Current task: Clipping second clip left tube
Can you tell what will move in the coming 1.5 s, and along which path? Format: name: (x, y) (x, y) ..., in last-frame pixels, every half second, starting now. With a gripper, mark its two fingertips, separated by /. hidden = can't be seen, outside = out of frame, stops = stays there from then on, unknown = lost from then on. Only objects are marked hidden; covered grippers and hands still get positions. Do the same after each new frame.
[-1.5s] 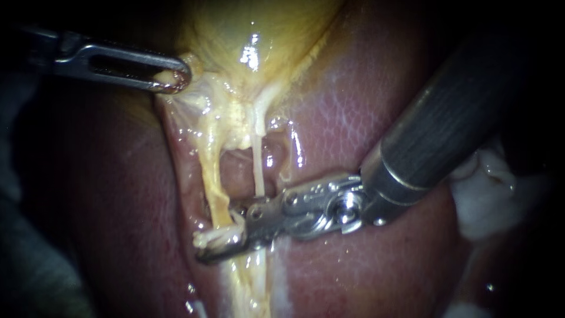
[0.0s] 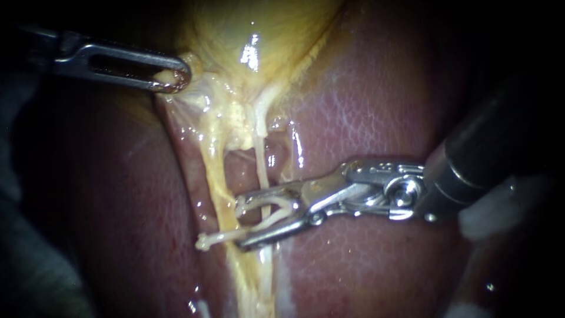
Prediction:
white surgical clip: (251, 221) (235, 227) (227, 229) (221, 230)
right gripper: (237, 202)/(238, 246) (212, 213)/(214, 252) (199, 219)/(202, 256) (190, 225)/(194, 259)

